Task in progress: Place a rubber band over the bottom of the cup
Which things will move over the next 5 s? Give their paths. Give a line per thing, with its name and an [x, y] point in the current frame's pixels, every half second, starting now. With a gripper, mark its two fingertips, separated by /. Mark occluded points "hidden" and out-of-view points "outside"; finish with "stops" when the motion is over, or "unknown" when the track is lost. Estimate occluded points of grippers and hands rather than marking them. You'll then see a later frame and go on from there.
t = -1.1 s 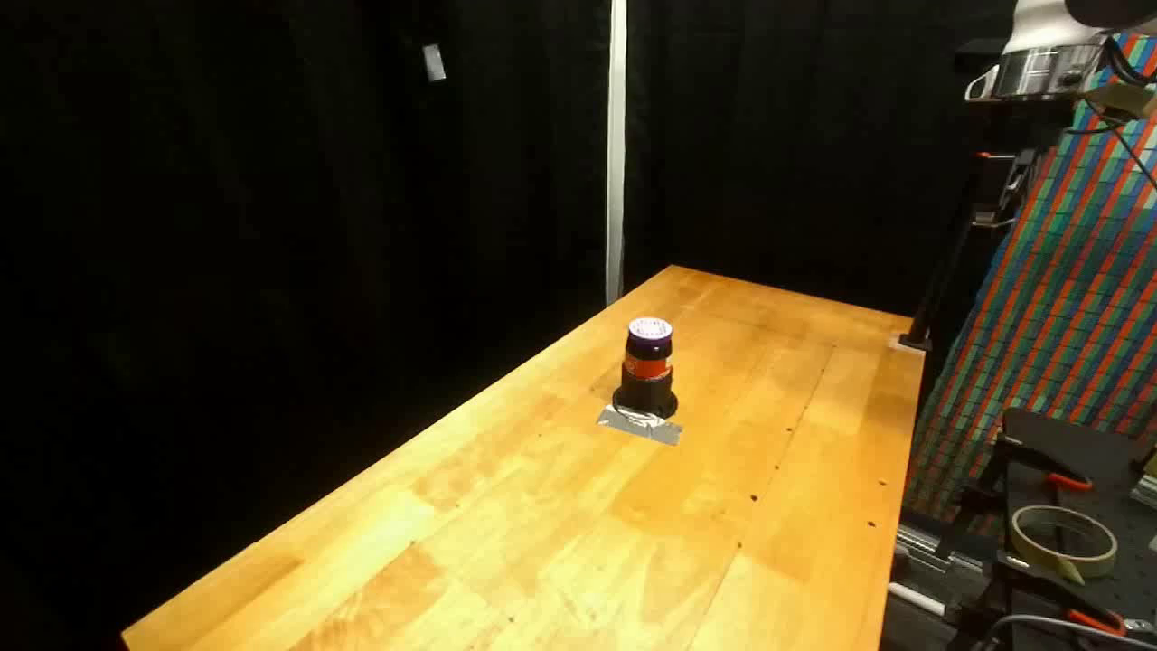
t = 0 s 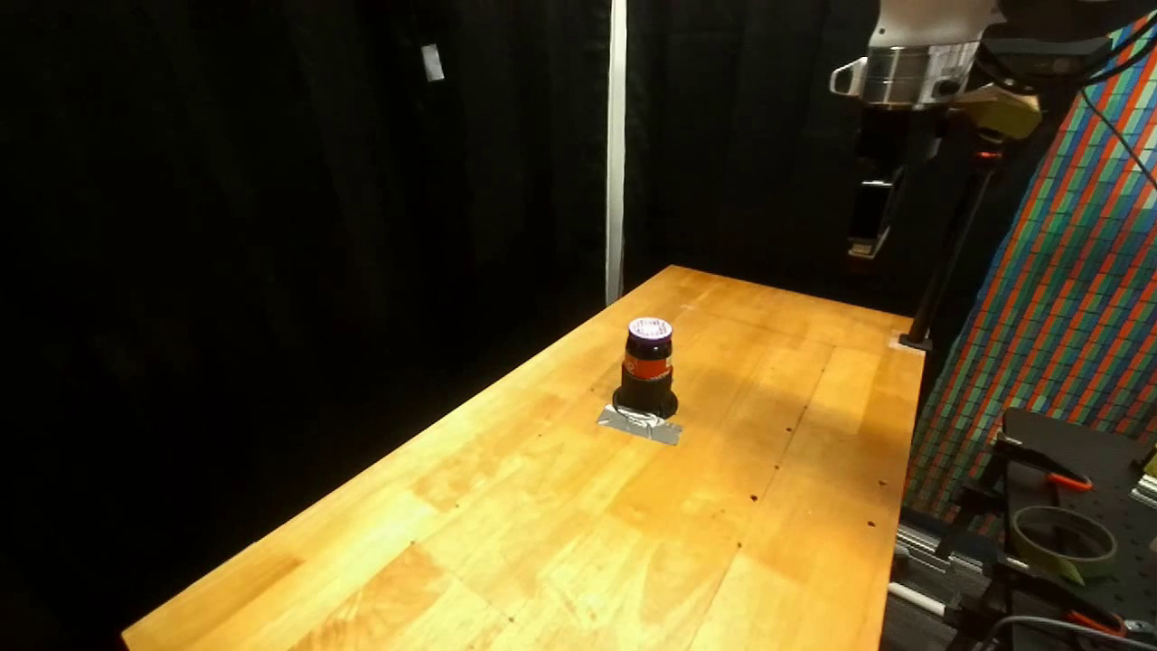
rubber band: [877, 244] [738, 285] [658, 308] [632, 320] [635, 330] [652, 334] [664, 338] [669, 343] [668, 350] [663, 357] [663, 359]
gripper: [873, 241]/[858, 268] [730, 276]/[709, 303] [667, 301]/[640, 325] [641, 309]/[612, 332] [647, 325]/[619, 349] [673, 327]/[645, 353] [684, 332]/[658, 356] [714, 334]/[698, 357] [702, 354]/[686, 381] [699, 359]/[679, 388] [696, 362]/[673, 391]

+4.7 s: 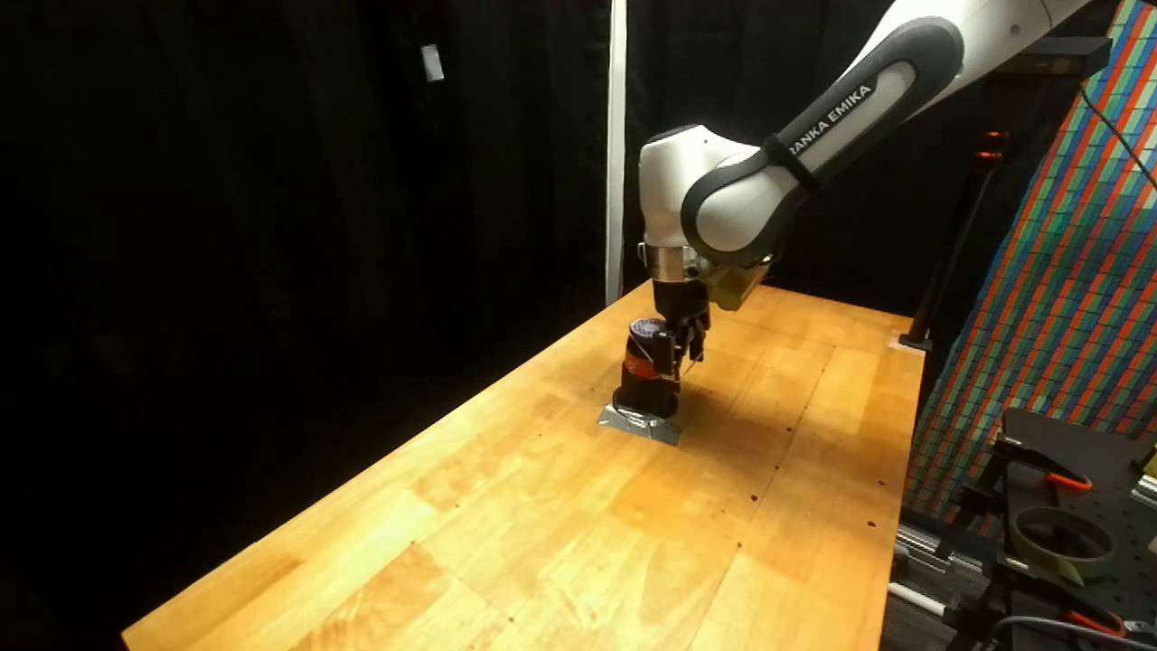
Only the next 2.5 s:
gripper: [696, 360]/[675, 389] [694, 366]/[674, 390] [700, 375]/[693, 381] [706, 362]/[704, 363] [719, 354]/[717, 355] [695, 324]/[694, 325]

